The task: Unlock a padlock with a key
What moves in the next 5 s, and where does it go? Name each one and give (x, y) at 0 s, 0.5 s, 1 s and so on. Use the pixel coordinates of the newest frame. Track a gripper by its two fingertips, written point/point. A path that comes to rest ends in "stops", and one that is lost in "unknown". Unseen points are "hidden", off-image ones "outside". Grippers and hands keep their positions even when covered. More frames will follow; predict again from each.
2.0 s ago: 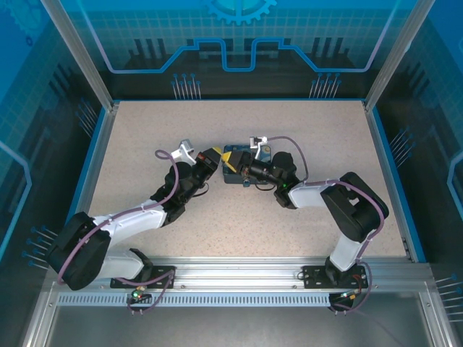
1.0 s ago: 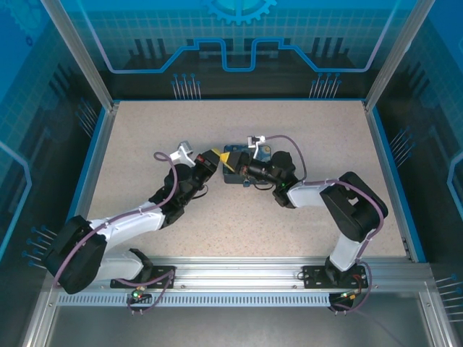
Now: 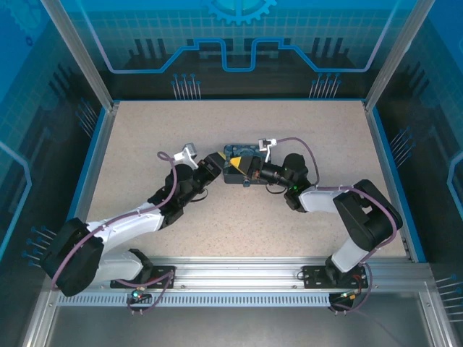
robot's left gripper: (216, 155)/(220, 151) (223, 152)/(225, 149) (226, 149)/(226, 149) (227, 149)/(227, 149) (227, 149)/(227, 149) (225, 148)/(226, 148) (225, 147)/(225, 147) (223, 149)/(223, 149) (211, 156)/(223, 144) (206, 142)/(220, 121) (214, 144)/(228, 118)
robot's right gripper: (234, 157)/(234, 157) (234, 157)/(234, 157) (235, 157)/(235, 157) (242, 154)/(244, 159) (238, 152)/(239, 155) (234, 154)/(235, 156) (235, 155)/(235, 156) (236, 154)/(236, 154) (245, 156)/(245, 156) (264, 155)/(264, 155) (275, 152)/(275, 152)

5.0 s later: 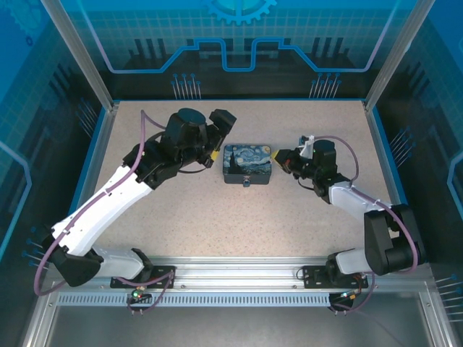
blue Starry Night tin box: (247, 164) (247, 164) (247, 164) (247, 164) (247, 164) (248, 162) (250, 159) (252, 157) (254, 155) stops
robot's left gripper: (214, 143)/(228, 118) (217, 143)/(231, 118) (207, 171)/(226, 152) (214, 186)/(236, 183) (237, 188)/(256, 194) (240, 179)/(257, 185) (248, 173)/(264, 180) (248, 173)/(264, 177) (253, 171)/(266, 174) (255, 171)/(268, 173) (254, 169)/(263, 170)
robot's right gripper: (275, 152)/(275, 152) (275, 152)/(275, 152) (276, 149)/(276, 149) (263, 138)/(263, 138) (257, 142)/(257, 142) (255, 147)/(255, 147) stops

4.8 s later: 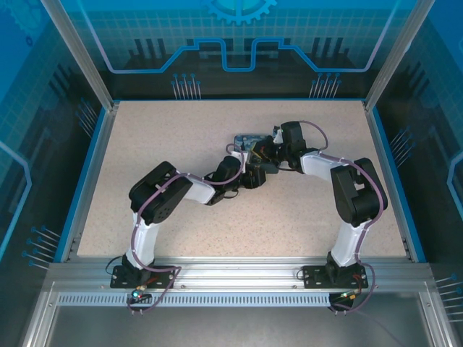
blue Starry Night tin box: (257, 154) (257, 152) (257, 151) (258, 150) (258, 150) (258, 150) (257, 149) (243, 158) (243, 156) stops
robot's left gripper: (254, 170)/(265, 171) (253, 169)/(261, 169) (256, 168)/(262, 168) (257, 169)/(259, 169) (252, 169)/(258, 169) (239, 167)/(253, 167) (240, 167)/(255, 167) (232, 173)/(248, 174) (229, 168)/(245, 171) (233, 167)/(248, 169) (236, 166)/(251, 167)
robot's right gripper: (255, 147)/(255, 147) (255, 147)/(255, 147) (256, 147)/(256, 147) (257, 148)/(257, 148) (266, 131)/(266, 131) (266, 127)/(267, 127) (264, 128)/(264, 128) (254, 139)/(254, 139) stops

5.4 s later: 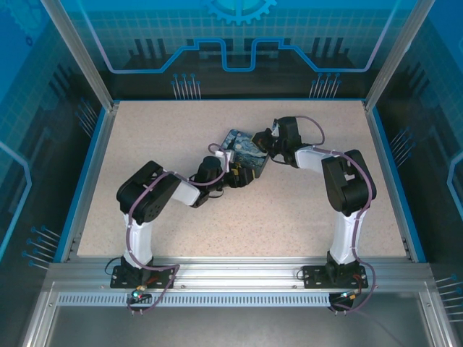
robot's left gripper: (240, 169)/(254, 169) (241, 167)/(252, 166) (240, 169)/(248, 167) (242, 169)/(249, 167) (241, 169)/(247, 167) (240, 168)/(245, 166) stops

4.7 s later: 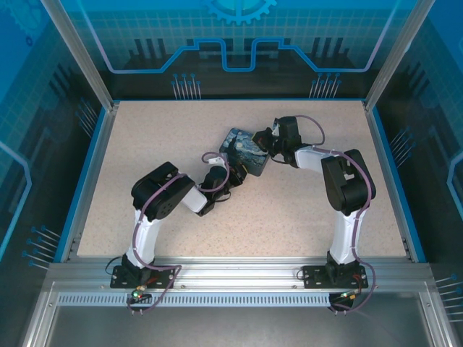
blue Starry Night tin box: (244, 152) (244, 154) (243, 158) (241, 161) (241, 162) (242, 161) (244, 160) stops
small brass padlock: hidden hidden hidden hidden (237, 166) (239, 163) (243, 160) stops
small silver key: hidden hidden hidden (259, 184) (255, 188) (252, 184) (251, 180) (252, 176) stops
robot's right gripper: (255, 137)/(255, 137) (255, 138)/(255, 138) (258, 137)/(258, 137) (263, 177)/(263, 178) (257, 186)/(257, 187) (256, 180)/(256, 181) (255, 178)/(255, 178) (257, 172)/(257, 172) stops

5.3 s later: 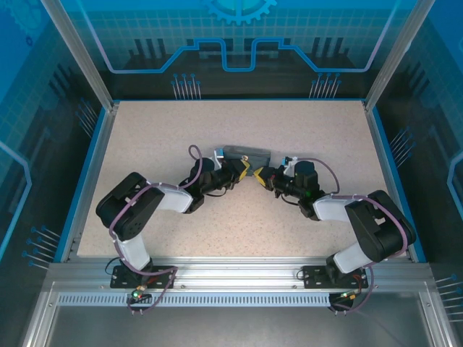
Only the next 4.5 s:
blue Starry Night tin box: (246, 161) (247, 160) (246, 159) (245, 158) (244, 157) (243, 156) (242, 155) (241, 156) stops

